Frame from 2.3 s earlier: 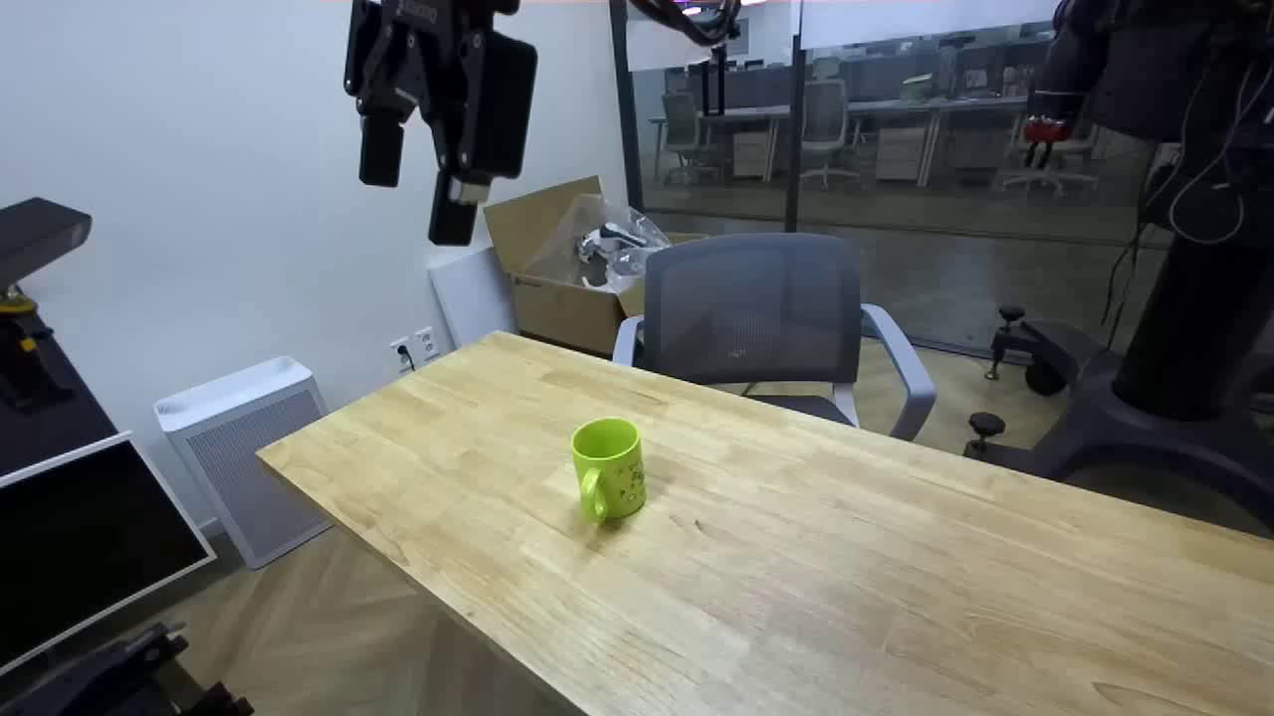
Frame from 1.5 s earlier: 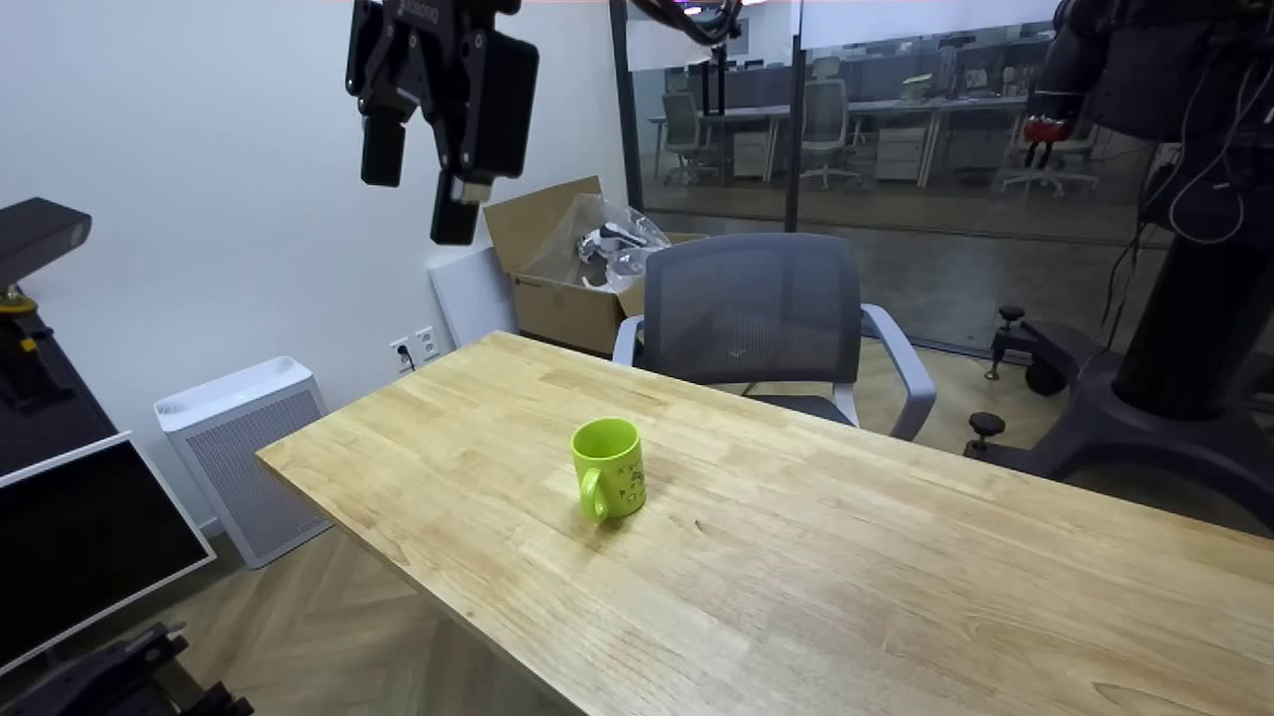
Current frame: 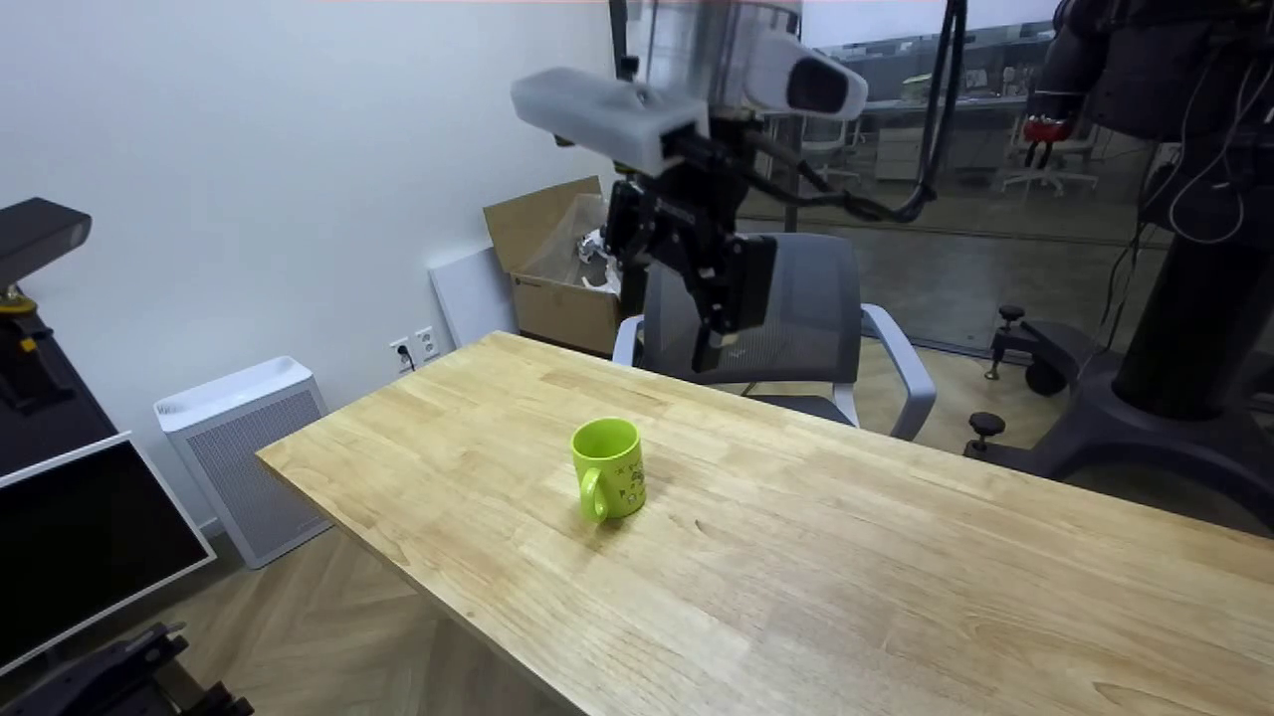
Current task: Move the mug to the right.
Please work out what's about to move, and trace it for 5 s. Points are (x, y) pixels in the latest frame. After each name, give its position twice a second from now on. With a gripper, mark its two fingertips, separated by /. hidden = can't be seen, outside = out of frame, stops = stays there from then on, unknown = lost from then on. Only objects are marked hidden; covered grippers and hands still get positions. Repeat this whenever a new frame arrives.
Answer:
gripper: (705, 368)/(637, 317) (736, 417)/(676, 373) (695, 425)/(644, 390) (691, 435)/(643, 401) (662, 445)/(616, 413) (639, 444)/(593, 414) (638, 445)/(594, 414) (639, 455)/(594, 423) (654, 471)/(609, 436) (677, 495)/(631, 456) (667, 514)/(623, 475)

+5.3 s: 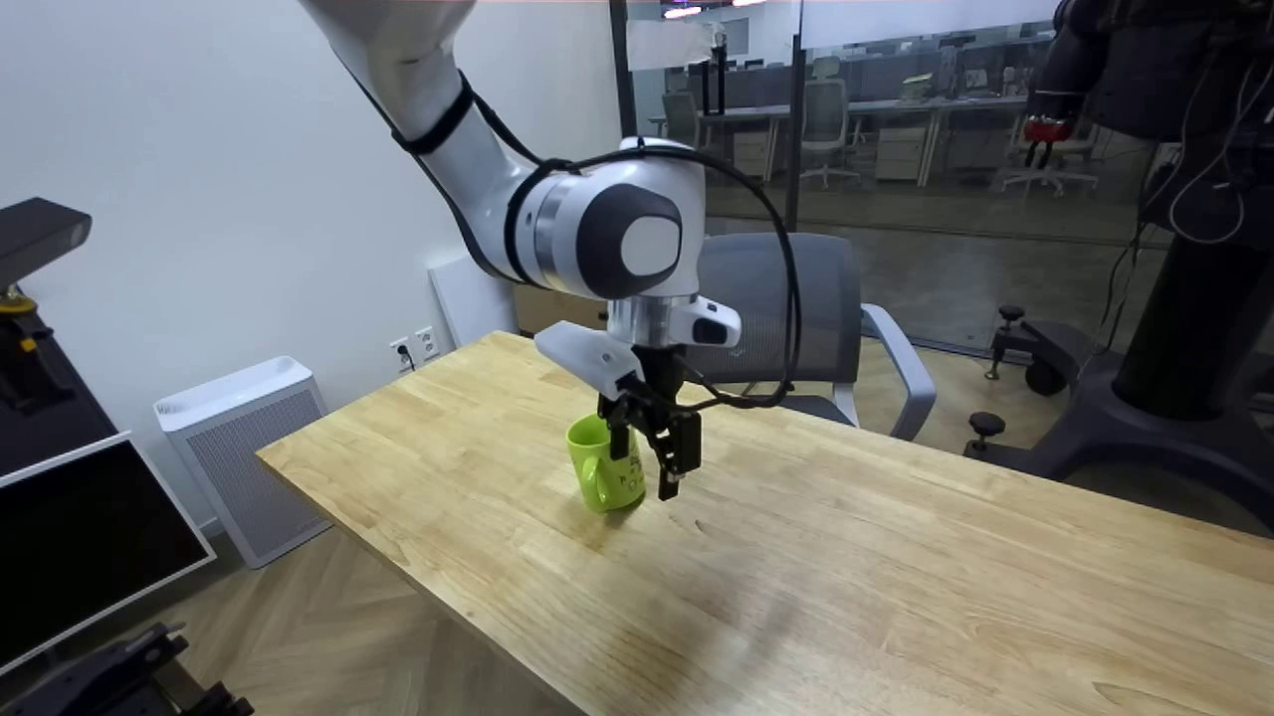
gripper: (666, 496)/(621, 459) (663, 479)/(618, 445) (662, 479)/(616, 444) (662, 470)/(616, 437) (661, 467)/(615, 434) (659, 459)/(613, 427) (652, 463)/(607, 430) (653, 465)/(607, 432) (659, 477)/(613, 442) (661, 493)/(628, 466) (650, 489)/(641, 482)

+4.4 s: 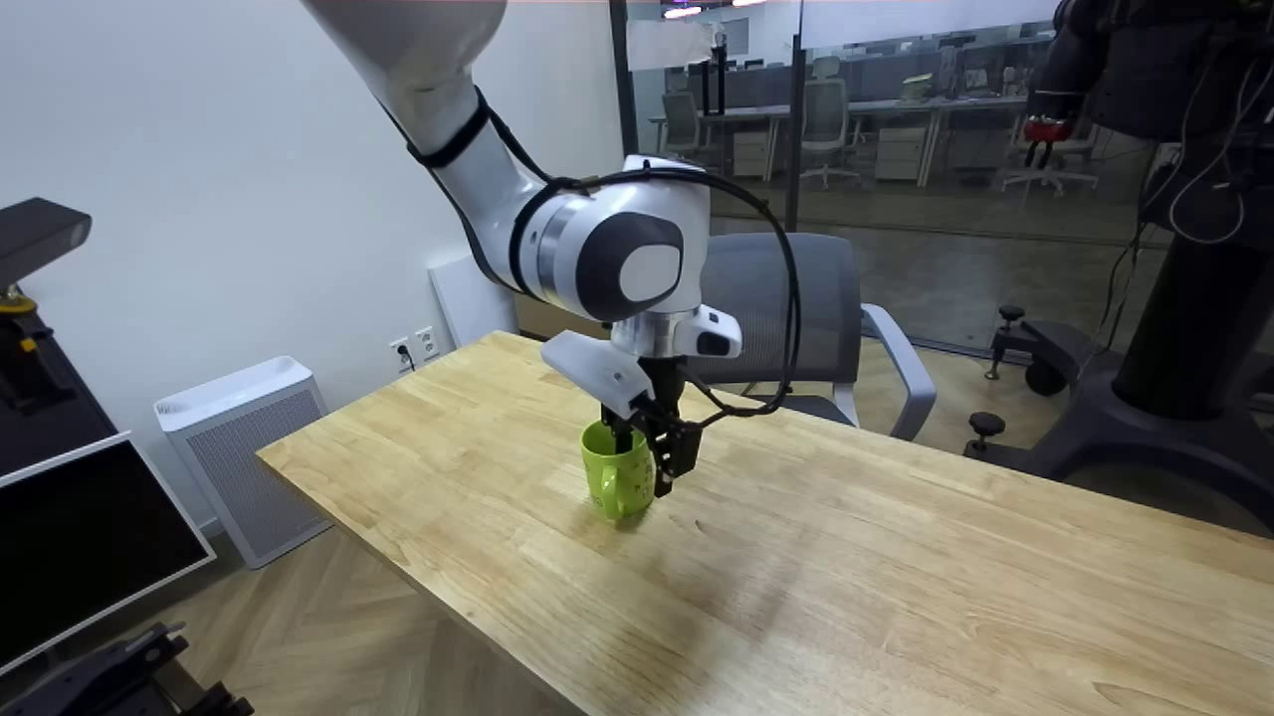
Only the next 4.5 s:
green mug: (619, 469) (620, 461) (622, 453) (625, 446) (657, 457) (743, 504) (819, 557) (839, 593) (839, 604) (842, 607)
gripper: (662, 492)/(624, 461) (652, 491)/(638, 479) (650, 489)/(644, 484) (648, 457)/(642, 453) (683, 464)/(677, 459) (781, 518)/(773, 510) (865, 580)/(855, 571) (884, 616)/(874, 607) (884, 625)/(867, 609) (911, 610)/(848, 559)

